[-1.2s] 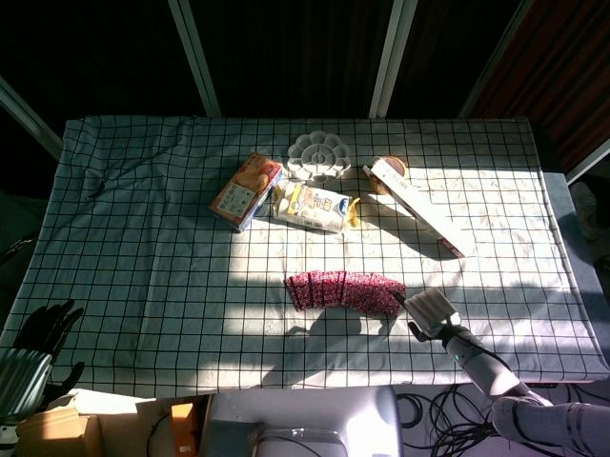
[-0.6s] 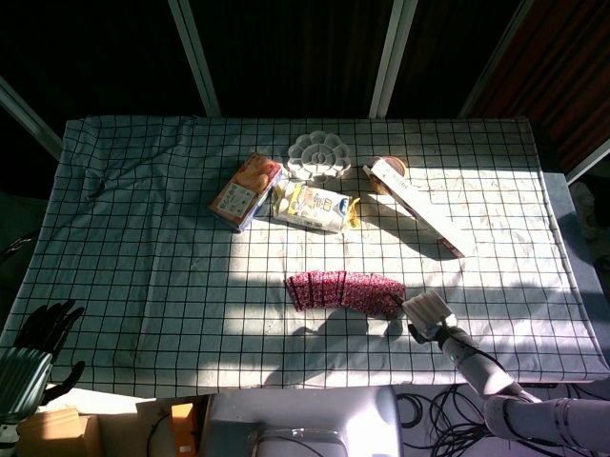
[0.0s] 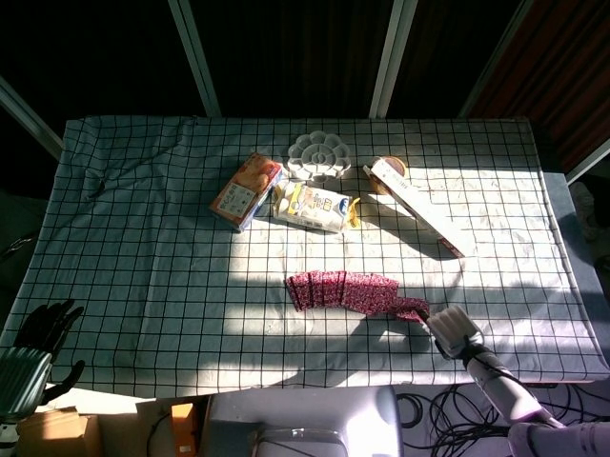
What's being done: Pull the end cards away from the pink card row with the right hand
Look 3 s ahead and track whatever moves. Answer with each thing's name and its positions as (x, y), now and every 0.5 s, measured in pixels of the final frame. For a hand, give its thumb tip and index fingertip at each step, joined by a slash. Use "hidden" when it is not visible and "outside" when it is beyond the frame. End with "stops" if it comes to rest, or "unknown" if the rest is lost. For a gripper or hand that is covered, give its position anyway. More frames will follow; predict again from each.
pink patterned card: (411, 308) (429, 325) stops
pink patterned card: (383, 295) (383, 295) (383, 295) (383, 295) (398, 284) (423, 276) (433, 275)
right robot hand: (437, 341)/(417, 309) (449, 349)/(426, 315) (427, 333)/(406, 300) (405, 328)/(387, 297) (414, 317)/(399, 287) (435, 307)/(421, 276) (453, 311)/(438, 273)

